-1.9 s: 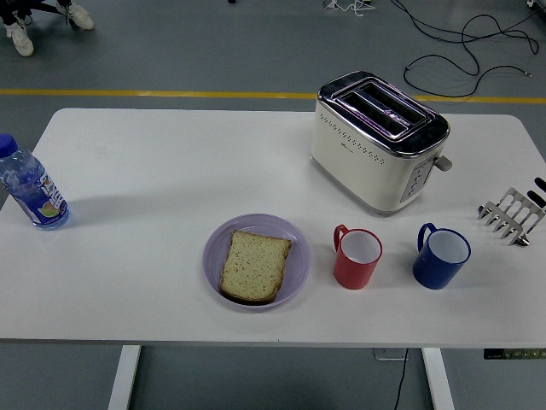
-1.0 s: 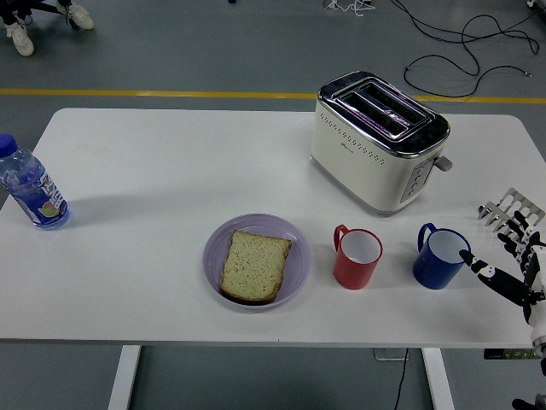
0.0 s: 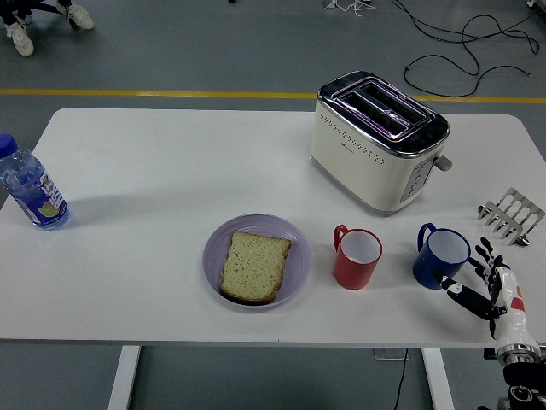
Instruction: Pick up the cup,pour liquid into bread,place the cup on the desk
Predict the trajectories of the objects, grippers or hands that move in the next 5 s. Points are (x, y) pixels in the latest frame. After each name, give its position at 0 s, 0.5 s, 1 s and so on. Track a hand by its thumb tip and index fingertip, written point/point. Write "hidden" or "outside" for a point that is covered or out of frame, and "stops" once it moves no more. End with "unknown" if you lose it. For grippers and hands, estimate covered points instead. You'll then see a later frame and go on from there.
blue mug: (441, 257) (441, 257) (443, 254) (444, 253) (445, 252) (446, 251) (446, 251) (446, 251) (447, 251) (451, 246) (488, 210)
right robot hand: (435, 274)/(482, 238) (431, 267)/(478, 236) (434, 267)/(475, 231) (434, 268)/(477, 233) (433, 268)/(479, 232) (430, 264)/(478, 230) (424, 257)/(475, 228) (421, 252)/(473, 226) (421, 250)/(471, 227) (431, 242)/(478, 237) (468, 210)/(522, 205)

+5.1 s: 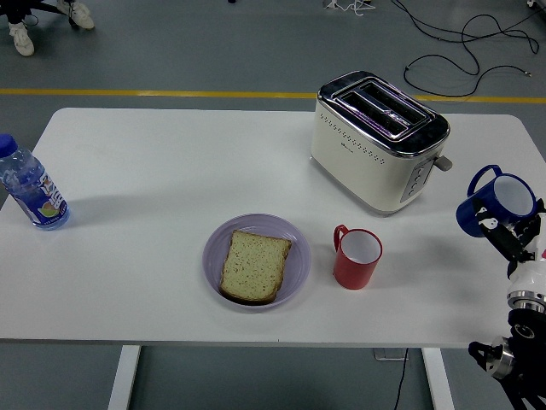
blue mug: (496, 202) (501, 186) (476, 175) (427, 171) (364, 157) (271, 178) (265, 182) (271, 192) (272, 183) (280, 178) (286, 173)
right robot hand: (475, 203)/(531, 198) (477, 188)/(537, 177) (448, 179)/(510, 159) (398, 181)/(452, 143) (340, 176)/(381, 123) (254, 210)/(264, 143) (258, 208)/(244, 156) (274, 216)/(241, 172) (276, 207)/(240, 167) (282, 200)/(249, 160) (283, 198)/(265, 149)

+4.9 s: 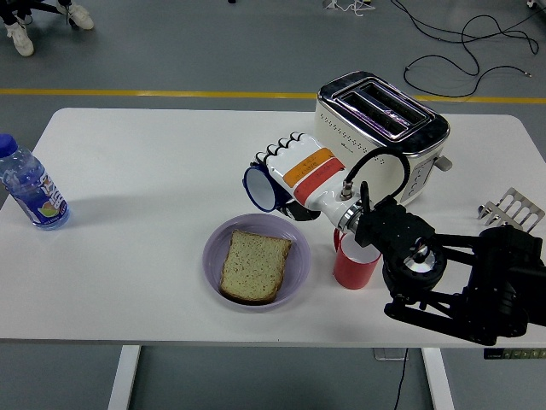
blue mug: (279, 184) (316, 126) (400, 134) (456, 154) (467, 191) (468, 219) (464, 237) (458, 250) (457, 258) stops
right robot hand: (280, 209)/(252, 164) (294, 154)/(317, 91) (374, 147)/(416, 102) (429, 159)/(481, 128) (442, 196)/(494, 172) (444, 223)/(496, 204) (440, 241)/(491, 222) (434, 254)/(484, 233) (433, 262)/(481, 241) (431, 271)/(478, 246) (432, 268)/(479, 239)

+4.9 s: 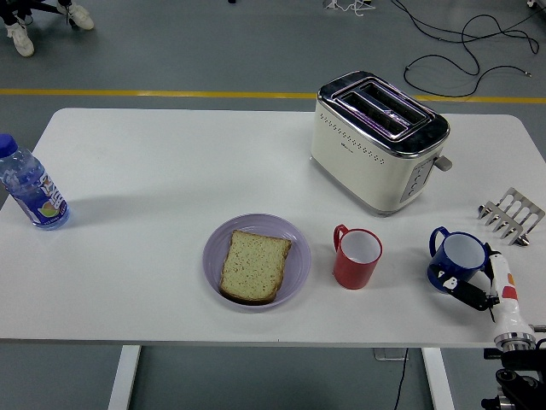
right robot hand: (432, 267)/(479, 242) (432, 268)/(477, 230) (433, 272)/(474, 223) (436, 277)/(472, 224) (434, 269)/(475, 218) (435, 251)/(481, 197) (440, 226)/(496, 168) (461, 177)/(486, 142) (500, 197)/(489, 162) (518, 212)/(503, 177) (527, 222)/(514, 187)

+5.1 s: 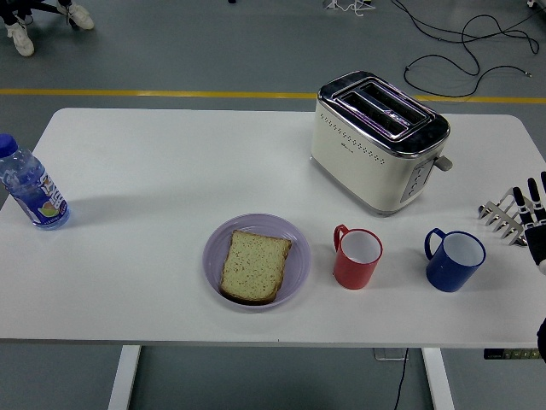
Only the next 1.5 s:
robot's right hand: outside outside (544, 182) outside

